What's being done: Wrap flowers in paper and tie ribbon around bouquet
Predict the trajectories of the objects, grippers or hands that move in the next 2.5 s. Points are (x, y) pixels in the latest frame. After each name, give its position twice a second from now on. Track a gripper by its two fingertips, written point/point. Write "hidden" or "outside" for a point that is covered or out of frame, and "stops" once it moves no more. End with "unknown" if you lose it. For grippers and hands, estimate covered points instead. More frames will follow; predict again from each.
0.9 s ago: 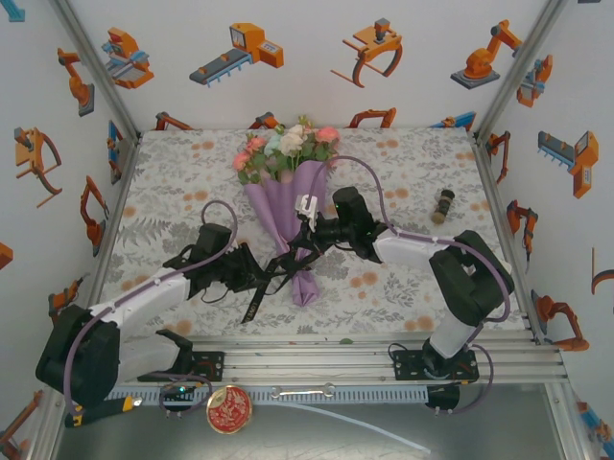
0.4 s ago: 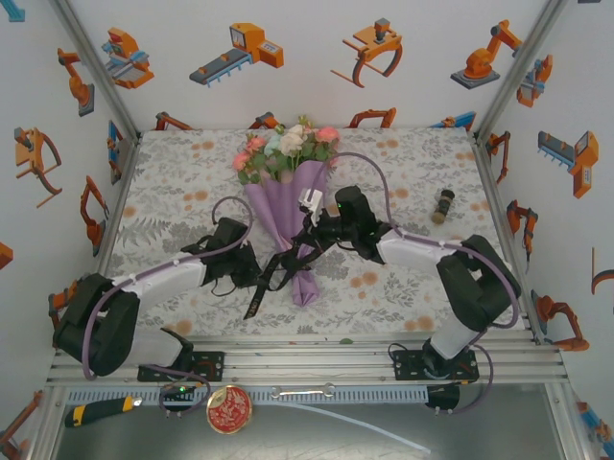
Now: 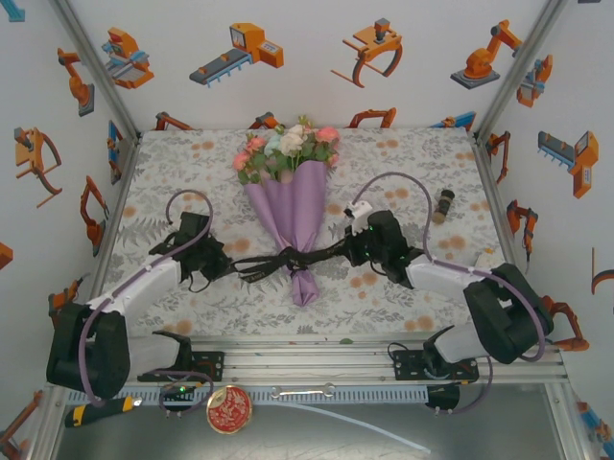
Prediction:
robot's left gripper: (223, 257)/(223, 257) (198, 279)/(198, 279) (190, 271)/(191, 270) (148, 241)/(178, 223) (156, 241)/(188, 231) (167, 221)/(199, 214)
robot's right gripper: (340, 238)/(340, 238) (375, 247)/(375, 247) (378, 245)/(381, 245) (413, 208)/(449, 215) (418, 221)/(450, 227) (419, 213)/(452, 220)

